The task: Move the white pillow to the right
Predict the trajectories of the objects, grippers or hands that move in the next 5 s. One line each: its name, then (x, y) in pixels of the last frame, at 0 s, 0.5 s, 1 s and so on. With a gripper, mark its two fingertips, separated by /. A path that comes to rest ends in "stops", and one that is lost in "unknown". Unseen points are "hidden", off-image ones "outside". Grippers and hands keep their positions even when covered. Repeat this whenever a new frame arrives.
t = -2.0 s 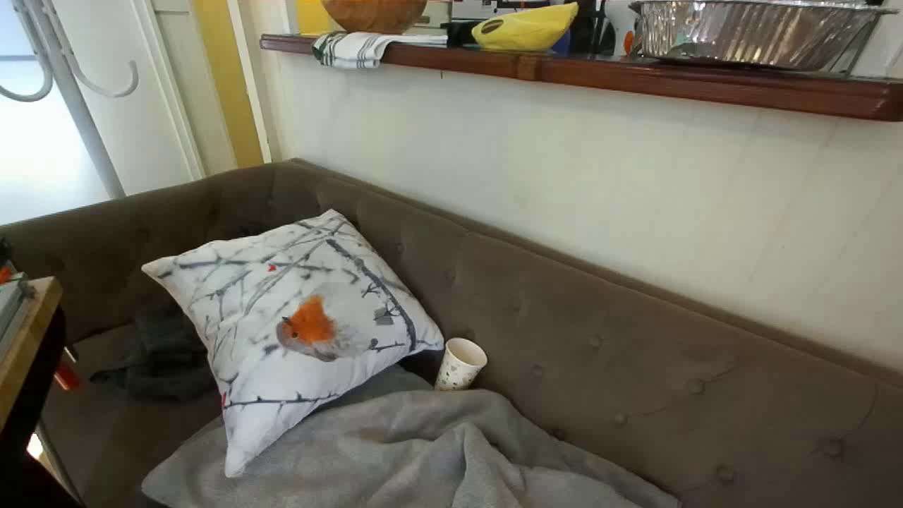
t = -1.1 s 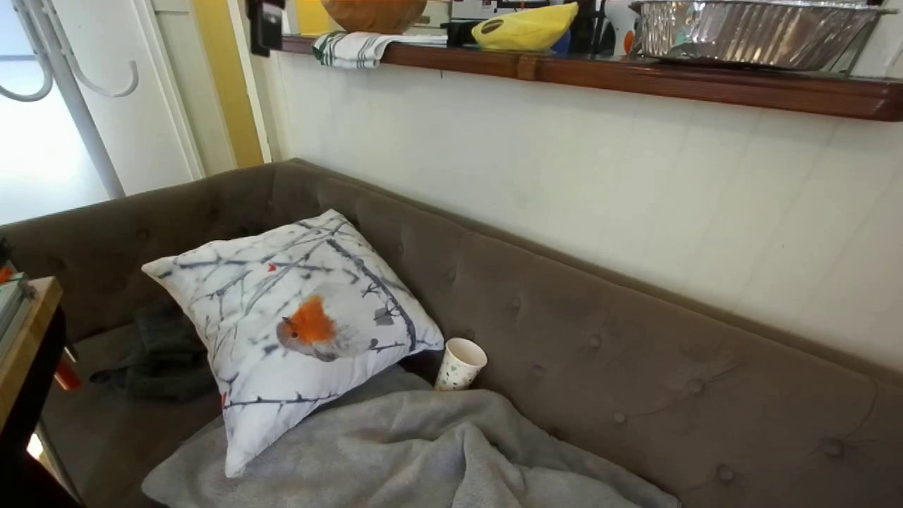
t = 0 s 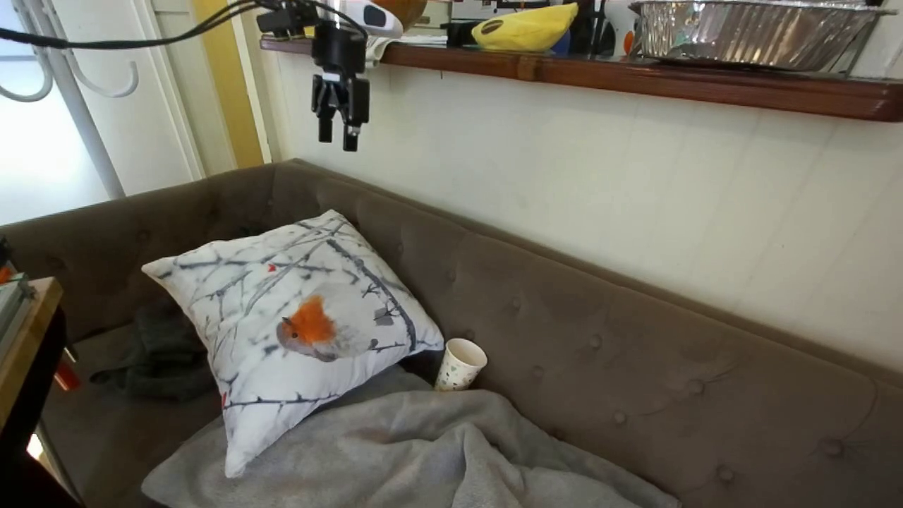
white pillow with bird print: (291, 323) (291, 323) (291, 323) (291, 323) (288, 324) (288, 325) (290, 323) (292, 320) (295, 323) (297, 325) (309, 316)
gripper: (350, 150)/(328, 143) (372, 197)/(346, 185) (380, 199)/(353, 187) (364, 213)/(333, 200) (339, 237)/(311, 222) (327, 237)/(316, 231) (330, 218)/(329, 217) (337, 210)/(336, 210) (336, 203)/(335, 203) (339, 200)/(338, 200) (363, 185)/(363, 185)

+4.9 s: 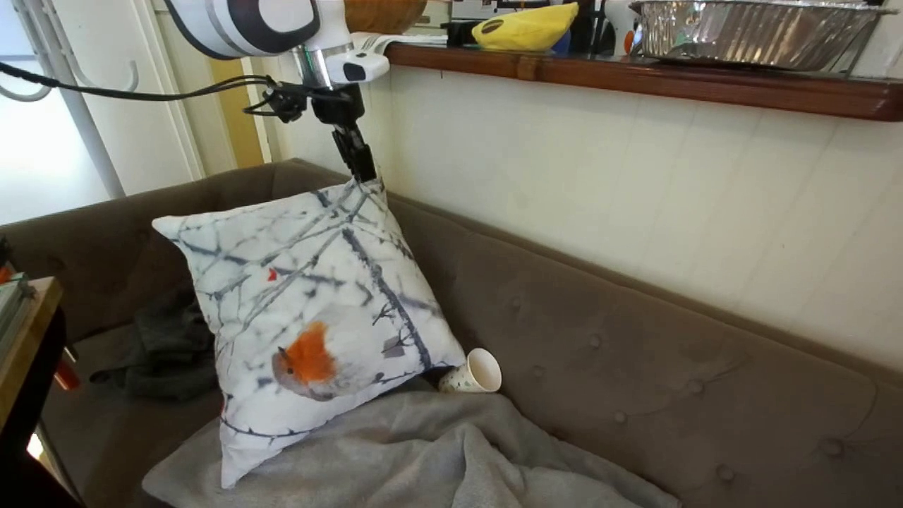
white pillow with bird print: (306, 315) (327, 322) (322, 333) (408, 299) (469, 278) (455, 306) (512, 286) (537, 286) (588, 309) (645, 333) (650, 351)
gripper: (363, 187)/(362, 187) (362, 183)/(362, 182) (355, 187)/(356, 186) (431, 139)/(431, 138) (489, 108)/(489, 107) (484, 141)/(484, 139) (542, 91)/(541, 90) (544, 113)/(542, 112) (641, 128)/(638, 127) (673, 155)/(671, 154) (686, 206)/(683, 204)

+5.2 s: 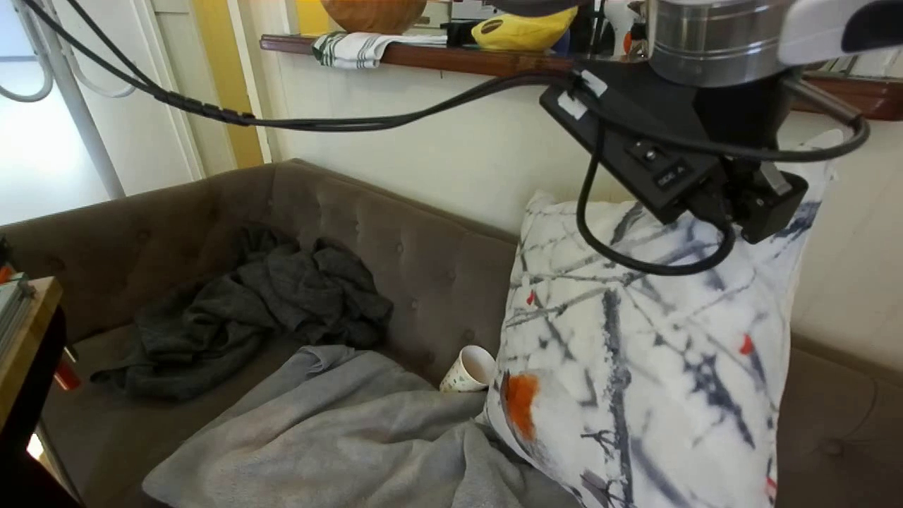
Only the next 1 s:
white pillow with bird print: (652, 358) (705, 412) (701, 412)
gripper: (704, 224)/(701, 221) (790, 192)/(743, 162) (754, 94)/(672, 69)

